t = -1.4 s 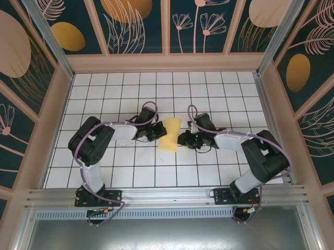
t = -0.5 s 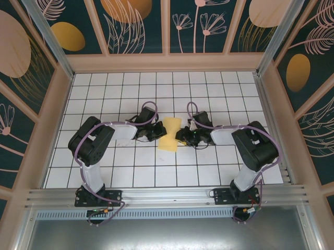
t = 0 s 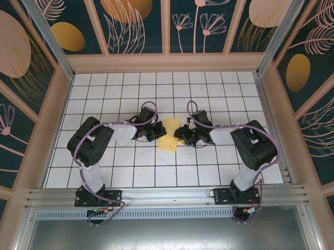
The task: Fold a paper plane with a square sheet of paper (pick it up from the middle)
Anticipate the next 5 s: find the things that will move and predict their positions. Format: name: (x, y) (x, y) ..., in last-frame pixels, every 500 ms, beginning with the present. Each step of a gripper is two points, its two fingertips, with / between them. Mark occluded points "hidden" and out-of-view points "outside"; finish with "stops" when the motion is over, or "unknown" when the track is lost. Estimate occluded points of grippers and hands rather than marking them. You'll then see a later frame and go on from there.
yellow paper sheet: (170, 134) (176, 123) (183, 111) (186, 117) (181, 132) (172, 133) (170, 134) stops
robot's left gripper: (165, 134)/(165, 133) (164, 130)/(165, 130) (151, 116)/(153, 115) (134, 117)/(138, 114) (121, 121)/(125, 116) (124, 123)/(129, 117) (139, 119)/(145, 114) (157, 119)/(160, 117) (164, 122)/(167, 120) (164, 122)/(167, 121) (163, 127)/(166, 126)
robot's right gripper: (174, 136)/(177, 139) (172, 135)/(172, 135) (178, 122)/(178, 122) (194, 114)/(194, 114) (176, 133)/(177, 133) (169, 128)/(173, 129) (168, 139)/(170, 141) (170, 130)/(173, 132) (179, 134)/(183, 137) (175, 138)/(180, 141) (176, 137)/(180, 140)

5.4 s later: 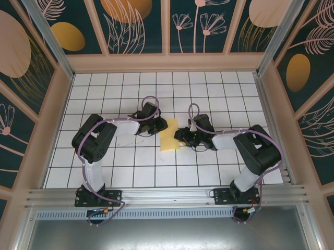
robot's left gripper: (163, 128)/(166, 127) (163, 128)/(166, 127) (162, 127)/(166, 125) (167, 137)/(176, 139) (169, 146)/(180, 153) (171, 144)/(174, 146) (172, 142)/(175, 145) (165, 141)/(177, 148) (167, 143)/(176, 150) (171, 144)/(171, 144) (176, 143)/(176, 143)
robot's right gripper: (174, 137)/(178, 140) (174, 133)/(178, 136) (173, 132)/(175, 134) (172, 132)/(173, 133) (171, 131)/(173, 132) (172, 131)/(174, 133) (174, 131)/(176, 133) (171, 129)/(173, 131) (170, 128)/(172, 130) (171, 128)/(173, 130) (177, 122)/(179, 123)

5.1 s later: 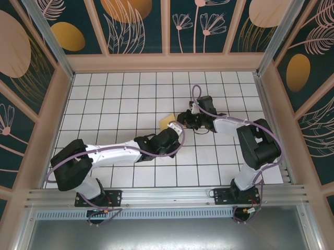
robot's left gripper: (176, 142)/(176, 143) (174, 146)/(174, 147) (171, 144)/(172, 144) (168, 142)/(168, 142) (165, 140)/(166, 141) (165, 139)/(165, 140) (163, 139)/(164, 139) (163, 139)/(163, 140) (163, 139)/(163, 139) (163, 139)/(164, 139) (165, 137)/(165, 137)
robot's right gripper: (176, 120)/(178, 122) (171, 122)/(172, 122) (171, 127)/(172, 127) stops

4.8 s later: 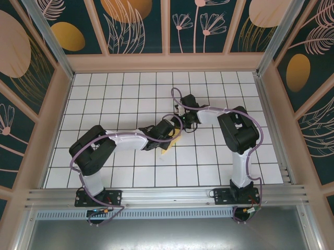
robot's right gripper: (171, 127)/(172, 127) (171, 127)/(172, 127) (180, 119)/(181, 120) (176, 142)/(176, 142) (169, 149)/(169, 149) (169, 152)/(169, 152) (168, 151)/(168, 151) (177, 126)/(178, 126) (175, 147)/(175, 147) (170, 151)/(170, 151) (168, 152)/(168, 152)

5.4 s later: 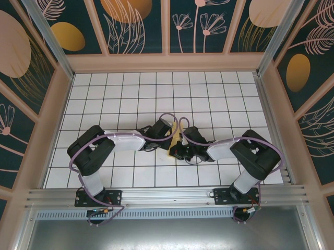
robot's right gripper: (169, 154)/(169, 154) (173, 144)/(173, 144) (171, 148)/(171, 148) (173, 146)/(173, 146) (176, 142)/(176, 142) (179, 132)/(179, 132) (177, 125)/(177, 125) (177, 125)/(177, 125) (177, 124)/(177, 124) (182, 136)/(182, 136) (179, 140)/(179, 140)

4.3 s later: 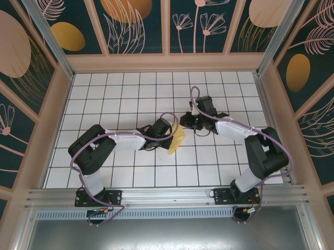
robot's right gripper: (180, 123)/(180, 123) (182, 139)/(182, 139) (177, 150)/(177, 150) (176, 150)/(176, 150) (172, 152)/(172, 152) (172, 155)/(172, 155) (175, 146)/(175, 146) (176, 148)/(176, 148) (178, 141)/(178, 141) (181, 134)/(181, 134) (182, 136)/(182, 136)

